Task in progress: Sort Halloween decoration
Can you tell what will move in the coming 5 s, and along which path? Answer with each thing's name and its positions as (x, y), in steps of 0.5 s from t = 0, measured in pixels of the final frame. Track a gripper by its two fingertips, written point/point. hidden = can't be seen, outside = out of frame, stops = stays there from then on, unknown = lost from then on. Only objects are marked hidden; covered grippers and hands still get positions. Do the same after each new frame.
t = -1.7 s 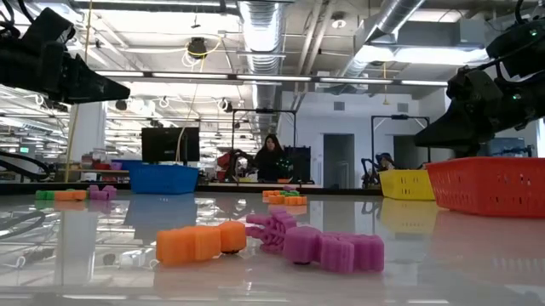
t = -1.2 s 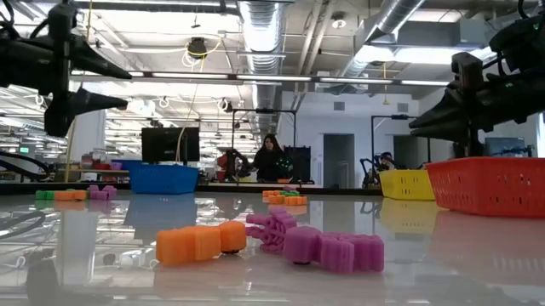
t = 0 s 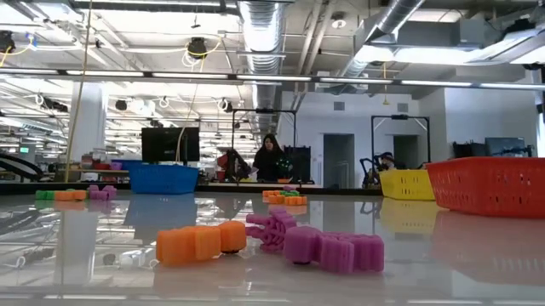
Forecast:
orange plastic Halloween decoration: (295, 201) (295, 201) (295, 201) (294, 201) (284, 201) (273, 201) (320, 182) (381, 158) (442, 133) hidden hidden
orange plastic Halloween decoration: (278, 200) (278, 200) (278, 200) (278, 200) (269, 199) stops
robot's right gripper: outside (321, 40)/(315, 56) (281, 136)/(278, 145) (310, 185)/(305, 188) (284, 209)/(279, 213) (284, 227)/(276, 222) (275, 224)/(274, 223) (306, 114)/(307, 115) (447, 114)/(448, 116) (510, 176)/(510, 176) outside

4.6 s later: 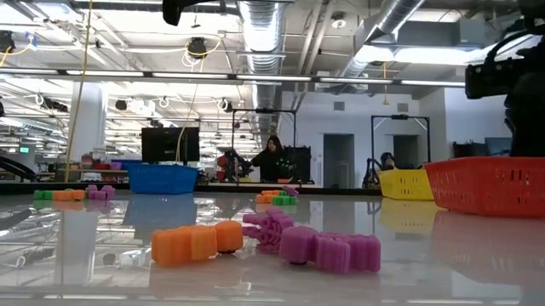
robot's left gripper: outside outside outside (230, 4)/outside (238, 6)/outside (251, 8)/outside stops
robot's right gripper: (510, 175)/(511, 175) outside outside outside outside outside outside outside outside outside outside

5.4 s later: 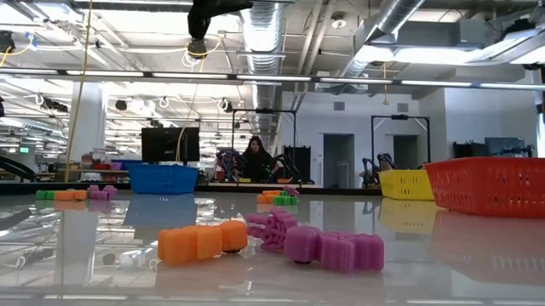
robot's right gripper: outside outside outside outside outside outside outside outside outside outside (487, 80)/(488, 82)

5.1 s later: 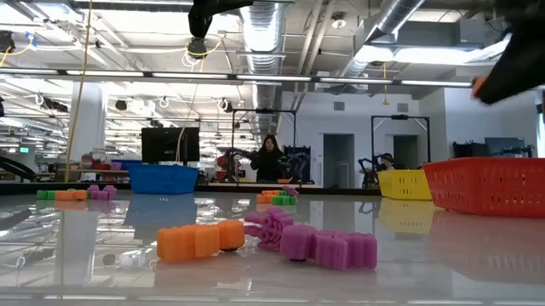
orange plastic Halloween decoration: (266, 199) (266, 199) (266, 199) (266, 199) (266, 199) (284, 157) (361, 97) (447, 119) hidden hidden hidden
orange plastic Halloween decoration: (481, 88) (523, 158) hidden hidden hidden hidden hidden hidden hidden hidden hidden
robot's left gripper: (252, 2)/outside (252, 3)/outside (235, 90)/(243, 72) (259, 182)/(272, 175) (250, 226)/(264, 224) (268, 206)/(268, 206) (363, 62)/(363, 62) (471, 106)/(471, 106) (491, 121)/(495, 117) (473, 113)/(486, 86) (402, 95)/(410, 72)
robot's right gripper: (479, 99)/(480, 101) (530, 172)/(535, 174) (502, 137)/(523, 153) (478, 63)/(491, 92) (468, 22)/(474, 54) (457, 8)/(459, 40) (450, 4)/(451, 35) outside outside outside outside

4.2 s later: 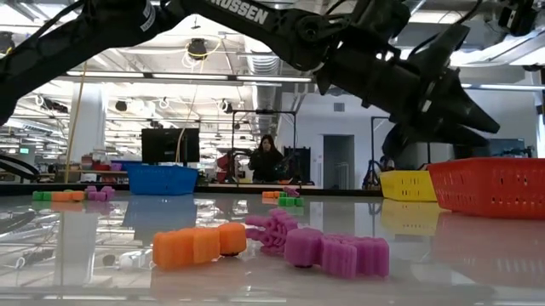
green plastic Halloween decoration: (291, 201) (291, 201) (291, 201) (291, 201) (292, 201) (293, 201) (288, 188) (260, 141) hidden hidden hidden
robot's left gripper: (483, 125)/(494, 111) (459, 96)/(470, 72) (337, 123)/(347, 107) (283, 183)/(293, 177) (278, 208)/(286, 204) (254, 225)/(256, 225) (295, 185)/(295, 185) (229, 145)/(229, 145) (179, 143)/(179, 143) (151, 161)/(151, 161) (176, 159)/(179, 158)

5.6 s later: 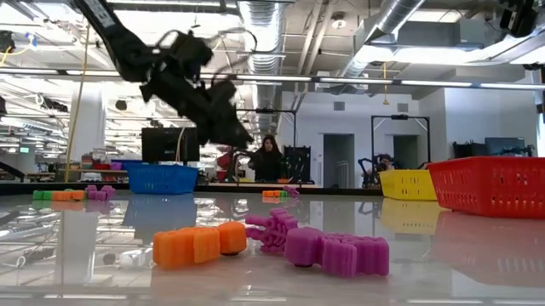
orange plastic Halloween decoration: (272, 194) (272, 194) (272, 194) (273, 194) (340, 139) (407, 83) hidden hidden hidden hidden hidden
robot's left gripper: (247, 151)/(252, 145) (265, 179)/(271, 175) (263, 196)/(269, 195) (257, 200)/(257, 200) (316, 136)/(316, 136) (388, 71)/(388, 71) (442, 122)/(442, 122) (455, 117)/(455, 116) (460, 111)/(475, 94) (440, 95)/(449, 79) (396, 3)/outside

